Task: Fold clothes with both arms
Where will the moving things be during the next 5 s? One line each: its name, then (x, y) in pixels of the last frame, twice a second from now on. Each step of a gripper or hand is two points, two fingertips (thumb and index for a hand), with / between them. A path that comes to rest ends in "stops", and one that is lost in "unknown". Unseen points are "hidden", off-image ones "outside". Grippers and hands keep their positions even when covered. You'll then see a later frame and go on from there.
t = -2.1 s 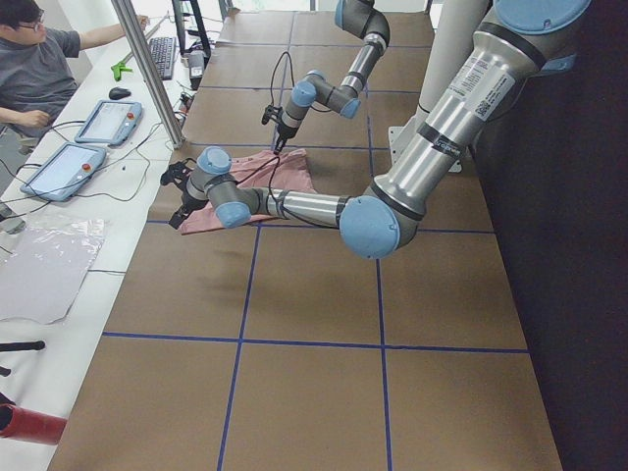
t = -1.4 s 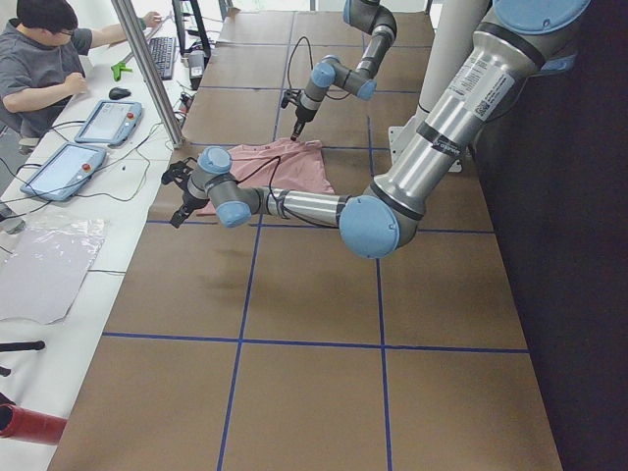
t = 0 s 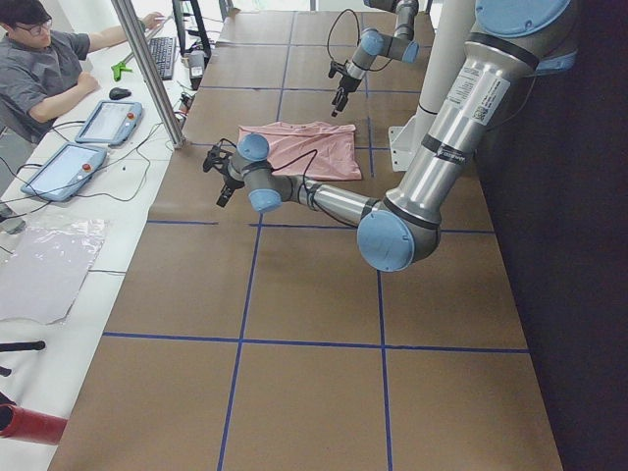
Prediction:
robot's left gripper: (224, 203)/(234, 182) (295, 192)/(299, 169) (341, 183)/(339, 161) (354, 175)/(351, 161) (353, 179)/(351, 169) (355, 180)/(352, 170) (357, 180)/(355, 169) (360, 181)/(358, 170) (360, 180)/(358, 171) (359, 175)/(359, 174) (359, 174)/(359, 174)

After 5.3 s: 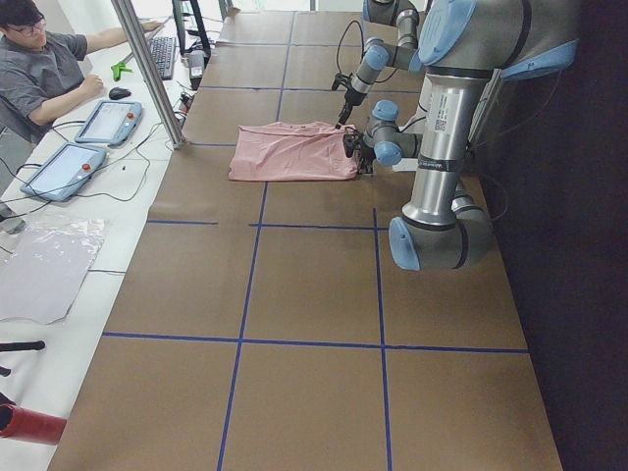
pink shirt: (295, 152) (295, 152) (295, 152) (295, 152) (295, 152) (295, 152) (295, 151) (301, 149) (308, 147) (317, 145) (323, 144)
hand on the left: (96, 79)/(103, 85) (88, 69)/(95, 72) (63, 49)/(65, 46) (39, 32)/(36, 23) (32, 30)/(32, 19) (26, 29)/(27, 14) (26, 31)/(28, 17) (28, 32)/(30, 20) (30, 32)/(31, 23) stops
robot's left gripper: (359, 174)/(359, 173) (359, 173)/(359, 172) (359, 172)/(359, 172) (359, 173)/(359, 172) (359, 173)/(359, 172) (359, 173)/(359, 172) (359, 172)/(359, 172) (359, 170)/(359, 170) (363, 148)/(363, 147) (377, 122)/(377, 122) (368, 125)/(368, 125)
robot's right gripper: (338, 128)/(341, 118) (339, 135)/(342, 126) (342, 139)/(345, 129) (342, 139)/(345, 129) (342, 139)/(345, 130) (342, 140)/(345, 131) (343, 137)/(344, 135) (343, 136)/(343, 135) (348, 119)/(349, 117) (359, 97)/(359, 96) (358, 100)/(359, 99)

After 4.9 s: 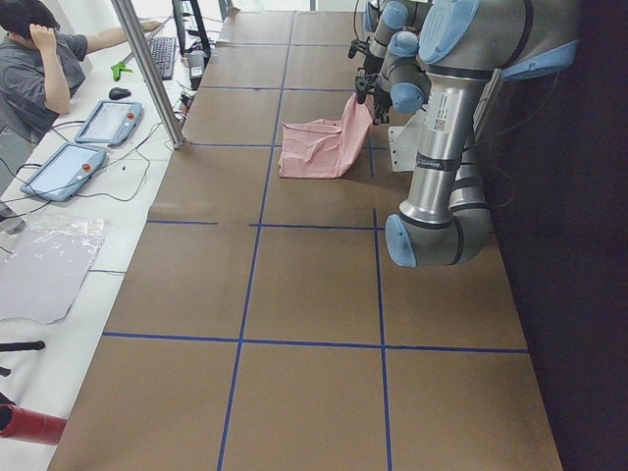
pink shirt: (325, 143) (319, 146) (314, 148) stops
robot's left gripper: (375, 124)/(375, 123) (345, 128)/(345, 127) (310, 139)/(310, 139) (272, 160)/(274, 149) (267, 162)/(272, 144) (270, 160)/(278, 143) (253, 193)/(270, 175) (252, 274)/(264, 247) (255, 347)/(269, 312) (268, 369)/(280, 332) (268, 369)/(280, 331)
robot's right gripper: (359, 98)/(359, 97) (346, 103)/(347, 102) (318, 114)/(319, 112) (284, 129)/(287, 120) (279, 127)/(282, 113) (282, 103)/(282, 90) (293, 48)/(289, 34) (306, 28)/(304, 16) (320, 13)/(319, 3) (334, 12)/(332, 2) (335, 14)/(334, 5)

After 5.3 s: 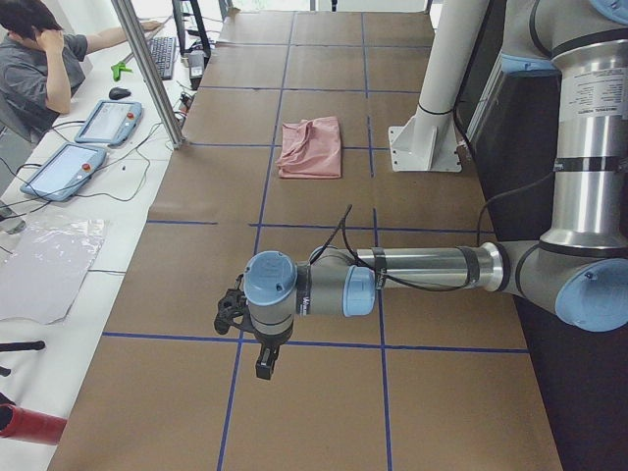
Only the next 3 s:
hand on the left: (38, 39)/(36, 29) (37, 39)/(32, 28) (35, 39)/(29, 27) (34, 40)/(27, 28) (33, 40)/(26, 29) (30, 40)/(23, 28) (27, 39)/(20, 27)

